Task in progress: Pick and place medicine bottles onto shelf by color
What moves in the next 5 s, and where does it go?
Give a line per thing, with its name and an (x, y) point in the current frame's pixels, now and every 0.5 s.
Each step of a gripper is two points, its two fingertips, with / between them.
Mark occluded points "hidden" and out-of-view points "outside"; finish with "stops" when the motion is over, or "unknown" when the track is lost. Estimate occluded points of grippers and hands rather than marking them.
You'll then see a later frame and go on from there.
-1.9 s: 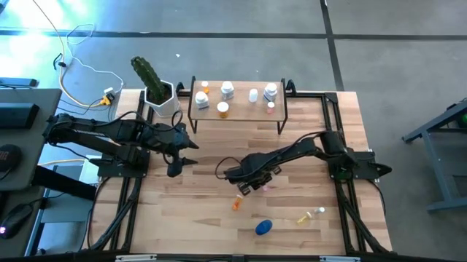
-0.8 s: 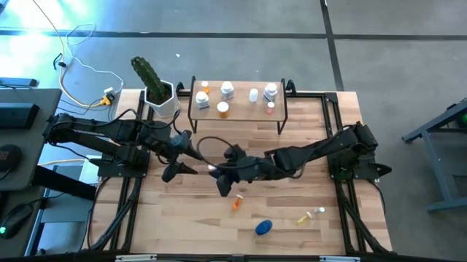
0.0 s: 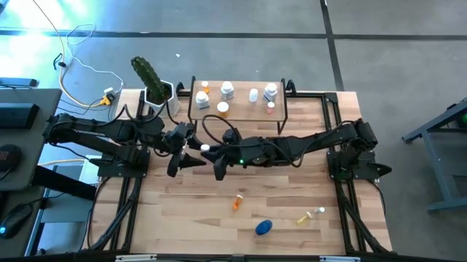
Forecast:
small pink bottle with white cap: (206, 151) (204, 151) (204, 152) (206, 148) (207, 138) (208, 131) (216, 127) (219, 122) (220, 122) (220, 122) (227, 113)
robot's left gripper: (211, 151)/(207, 164) (210, 153)/(208, 161) (209, 155)/(208, 160) (210, 151)/(209, 156) (210, 135)/(210, 140) (210, 128)/(210, 133) (220, 126)/(220, 132) (223, 120)/(224, 126) (224, 119)/(225, 124) (223, 118)/(225, 126) (219, 107)/(224, 120)
robot's right gripper: (202, 153)/(204, 150) (200, 153)/(202, 150) (200, 153)/(202, 150) (201, 154)/(205, 148) (209, 143)/(214, 137) (214, 127)/(217, 117) (215, 126)/(216, 116) (216, 126)/(218, 116) (217, 122)/(218, 117) (217, 122)/(218, 117) (226, 109)/(228, 105)

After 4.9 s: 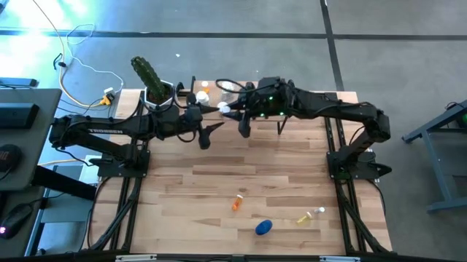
small pink bottle with white cap: (225, 114) (233, 109) (241, 105) (248, 101) (244, 103) (240, 104) stops
robot's left gripper: (220, 110)/(225, 122) (218, 105)/(223, 117) (217, 104)/(223, 116) (215, 102)/(222, 114) (215, 101)/(221, 113) (215, 101)/(221, 113) (215, 101)/(221, 113) (214, 102)/(221, 113) (213, 109)/(219, 120) (216, 131)/(220, 142) (215, 159)/(215, 172)
robot's right gripper: (223, 114)/(224, 109) (246, 92)/(247, 87) (258, 88)/(260, 83) (244, 102)/(245, 98) (235, 105)/(237, 101) (236, 104)/(238, 100) (237, 106)/(239, 102) (237, 107)/(242, 100) (239, 113)/(243, 106) (248, 145)/(250, 136) (253, 173)/(255, 165)

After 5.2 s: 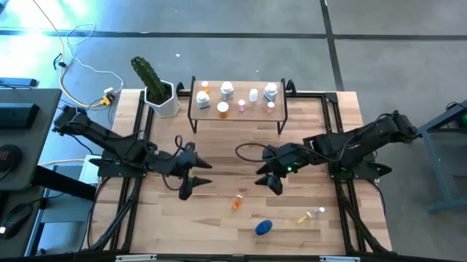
jar with blue lid: (263, 227) (263, 227) (263, 227) (263, 227) (263, 227) (262, 227) (260, 226) (255, 222) (248, 194) (240, 160) (236, 114)
robot's left gripper: (212, 168)/(212, 181) (206, 180)/(207, 191) (204, 180)/(205, 190) (205, 181)/(207, 191) (206, 183)/(208, 194) (206, 183)/(208, 194) (206, 182)/(209, 193) (207, 182)/(208, 194) (210, 175)/(210, 187) (213, 161)/(215, 173) (211, 133)/(215, 145)
robot's right gripper: (255, 183)/(256, 174) (260, 192)/(259, 182) (272, 211)/(264, 197) (271, 228)/(262, 215) (269, 233)/(260, 221) (266, 232)/(261, 223) (264, 232)/(261, 224) (258, 230)/(258, 222) (244, 215)/(246, 206) (235, 176)/(238, 168) (235, 119)/(240, 111)

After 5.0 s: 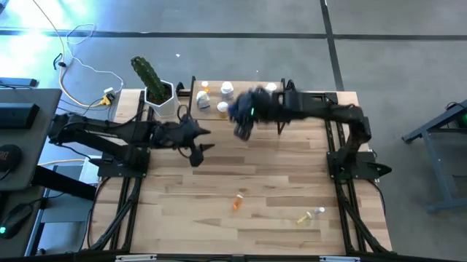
jar with blue lid: (236, 114) (254, 62) (262, 50) (254, 68) (251, 80) stops
robot's left gripper: (211, 133)/(215, 145) (207, 111)/(213, 120) (204, 101)/(211, 109) (203, 100)/(211, 108) (203, 100)/(211, 109) (203, 100)/(211, 109) (203, 101)/(211, 109) (203, 101)/(211, 109) (203, 101)/(211, 109) (204, 104)/(211, 113) (207, 120)/(210, 131)
robot's right gripper: (235, 119)/(240, 111) (256, 63)/(261, 56) (260, 47)/(264, 41) (251, 76)/(253, 69) (250, 86)/(252, 80) (253, 89)/(255, 84) (251, 90)/(253, 83) (252, 89)/(254, 81) (252, 87)/(255, 79) (255, 82)/(259, 74) (251, 97)/(256, 89)

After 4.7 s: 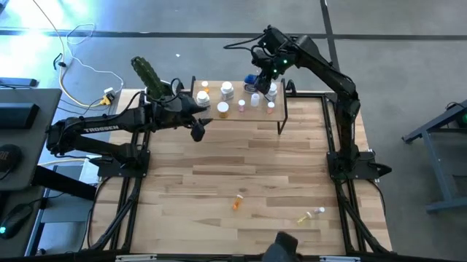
robot's left gripper: (207, 110)/(212, 119) (205, 127)/(207, 139) (205, 139)/(205, 152) (204, 144)/(204, 157) (204, 144)/(204, 157) (204, 144)/(204, 157) (204, 140)/(206, 152) (209, 141)/(212, 152) (212, 144)/(216, 155) stops
robot's right gripper: (254, 87)/(259, 79) (251, 109)/(257, 101) (249, 135)/(255, 125) (257, 159)/(263, 149) (273, 181)/(280, 171) (286, 183)/(295, 176) (301, 194)/(310, 187) (316, 205)/(323, 196) (322, 212)/(328, 204) (318, 211)/(324, 202) (317, 215)/(324, 207)

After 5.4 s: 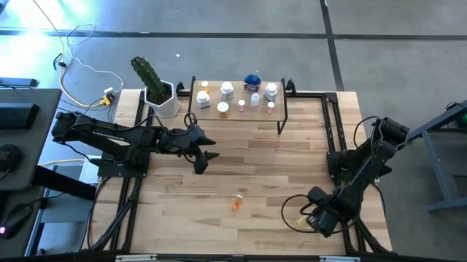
small clear bottle with white cap: hidden hidden hidden hidden hidden (263, 111) (270, 98) (269, 98) (268, 95) stops
robot's left gripper: (216, 144)/(219, 154) (216, 144)/(219, 155) (216, 143)/(219, 155) (217, 143)/(218, 155) (216, 137)/(218, 149) (214, 123)/(218, 134) (211, 116)/(216, 126) stops
robot's right gripper: (319, 214)/(324, 209) (321, 213)/(323, 211) (310, 211)/(313, 210) (295, 198)/(297, 197) (272, 165)/(275, 164) (266, 121)/(268, 120) (278, 93)/(280, 91) (286, 99)/(288, 97) (282, 101)/(283, 99) (294, 106)/(296, 104) (289, 108)/(291, 106)

